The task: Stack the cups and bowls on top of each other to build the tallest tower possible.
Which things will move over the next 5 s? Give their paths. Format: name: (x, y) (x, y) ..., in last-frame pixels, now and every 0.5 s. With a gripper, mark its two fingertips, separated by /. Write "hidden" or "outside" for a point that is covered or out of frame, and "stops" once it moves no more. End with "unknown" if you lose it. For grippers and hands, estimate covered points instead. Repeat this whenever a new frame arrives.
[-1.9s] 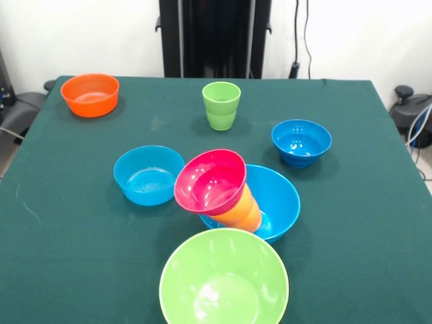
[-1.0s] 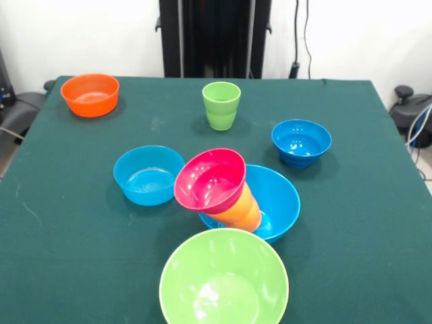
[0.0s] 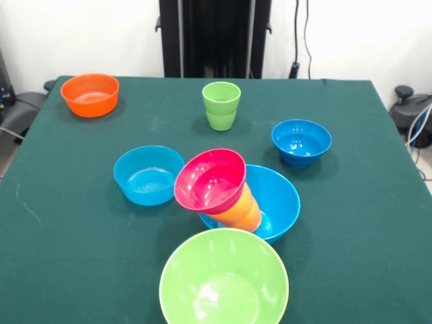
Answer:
gripper: outside outside outside outside outside outside outside outside (157, 30)/(129, 23) (153, 67)/(128, 59) (156, 87)/(133, 78)

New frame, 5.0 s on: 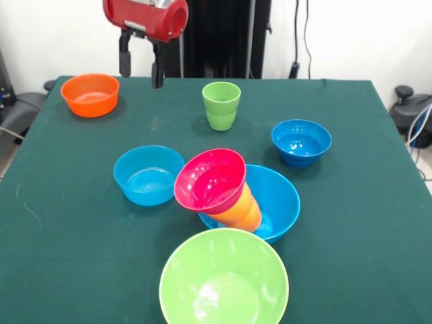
pink bowl: (210, 182) (210, 182) (210, 182) (210, 182) (210, 182) (210, 181) (211, 180) (220, 187) (231, 193) (253, 200) (286, 203)
orange cup: (235, 207) (235, 207) (235, 207) (235, 207) (235, 207) (235, 206) (235, 205) (239, 207) (242, 208) (249, 212) hidden
large blue bowl: (249, 205) (249, 205) (249, 205) (249, 205) (249, 205) (248, 205) (248, 205) (253, 206) (253, 207) (257, 208) (274, 206)
large green bowl: (224, 285) (224, 285) (224, 285) (224, 285) (224, 285) (224, 285) (224, 285) (225, 285) (227, 286) (232, 294) (232, 295)
gripper: (156, 87)/(133, 78) (170, 107)/(150, 98) (188, 131)/(170, 122) (207, 143)/(188, 135) (217, 158)/(198, 150) (226, 173)/(207, 166) (229, 185)/(211, 177) (210, 189)/(208, 188) (211, 196)/(211, 196) (229, 203)/(229, 203) (262, 209)/(262, 209)

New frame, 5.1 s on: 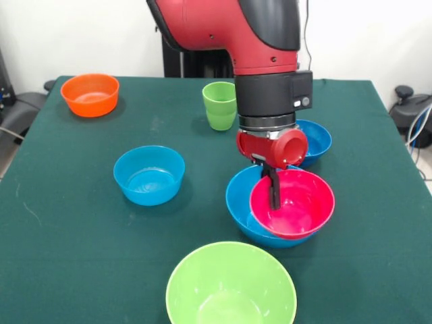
pink bowl: (292, 204) (290, 177) (275, 139) (255, 117) (240, 115) (213, 113) (153, 108) (119, 106) (134, 152) (154, 166) (154, 166)
orange cup: hidden hidden (275, 201) (273, 211) (278, 213) (275, 207) (277, 212) (275, 208) (276, 209) (277, 211) (275, 207)
gripper: (271, 209)/(271, 209) (275, 190)/(275, 190) (256, 137)/(256, 137) (229, 118)/(229, 118) (228, 119)/(228, 119) (203, 117)/(203, 117) (144, 111)/(144, 111) (110, 107)/(110, 107) (120, 119)/(111, 110) (129, 124)/(120, 115) (138, 127)/(128, 118)

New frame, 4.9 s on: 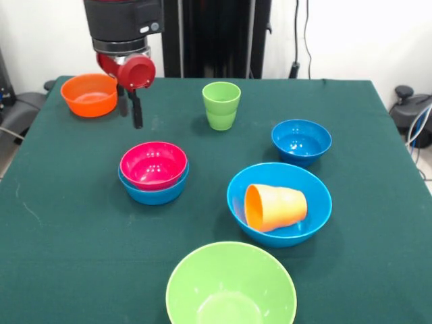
orange cup: (275, 207) (276, 210) (277, 211) (280, 212) (298, 220) (311, 233) (313, 229) (307, 239) (285, 223) (290, 225) (293, 225)
large blue bowl: (279, 205) (279, 205) (279, 205) (284, 207) (303, 218) (314, 225) (319, 230) (312, 228) (292, 219) stops
gripper: (138, 127)/(127, 117) (180, 155)/(167, 146) (215, 172)/(201, 164) (252, 180)/(236, 173) (285, 186)/(268, 181) (306, 188)/(288, 183) (288, 187)/(287, 187) (279, 183)/(279, 183) (253, 165)/(253, 165) (184, 140)/(184, 140) (165, 132)/(165, 132)

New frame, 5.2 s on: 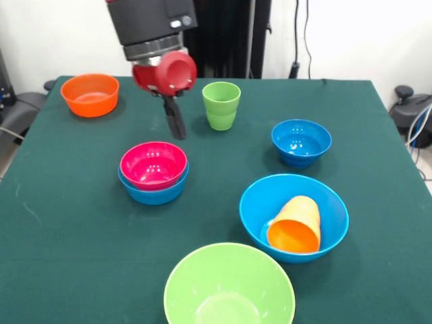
gripper: (176, 136)/(176, 136) (216, 158)/(204, 155) (209, 167)/(193, 163) (200, 195)/(183, 190) (266, 234)/(244, 228) (301, 240)/(278, 234) (306, 235)/(283, 229) (308, 233)/(286, 227) (310, 240)/(290, 233) (321, 246)/(301, 238) (323, 246)/(304, 238)

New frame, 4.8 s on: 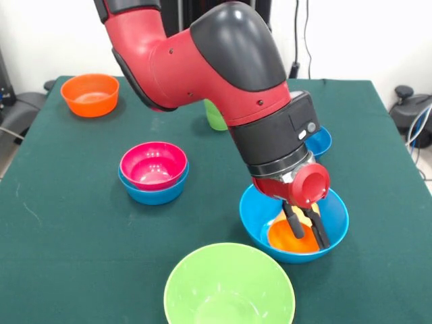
orange cup: (294, 225) (294, 225) (294, 225) (294, 225) (294, 225) (294, 225) (294, 225) (294, 225) (313, 224) (340, 218) (356, 213)
large blue bowl: (294, 218) (294, 218) (294, 218) (294, 218) (294, 218) (294, 218) (294, 218) (294, 218) (316, 217) (334, 215) (345, 212)
gripper: (323, 247)/(304, 239) (327, 232)/(306, 225) (331, 203)/(309, 197) (328, 195)/(307, 189) (314, 206)/(298, 194) (276, 219)/(272, 203) (216, 228)/(220, 212) (213, 237)/(219, 221) (249, 244)/(252, 227) (292, 235)/(292, 218) (338, 211)/(333, 194)

